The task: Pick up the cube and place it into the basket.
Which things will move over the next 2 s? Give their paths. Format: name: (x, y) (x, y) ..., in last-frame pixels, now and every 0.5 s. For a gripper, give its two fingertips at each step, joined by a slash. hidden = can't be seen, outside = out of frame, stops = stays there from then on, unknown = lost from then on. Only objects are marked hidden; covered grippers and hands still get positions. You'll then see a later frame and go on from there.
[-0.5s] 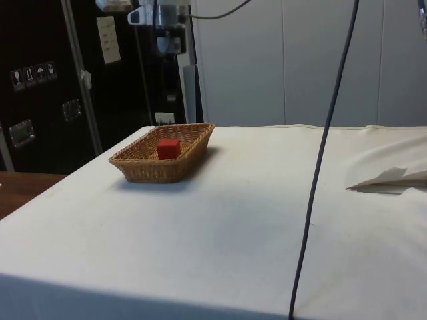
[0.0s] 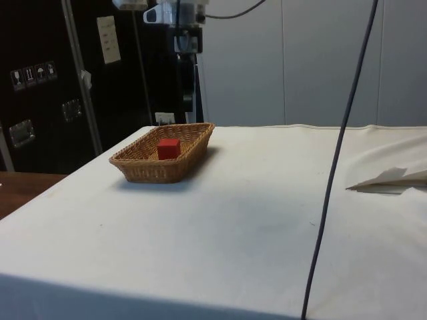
robot gripper: (187, 111)/(189, 104) (199, 112)/(200, 105) (205, 113)/(205, 106) (210, 113)/(210, 107) (212, 116)/(214, 108)

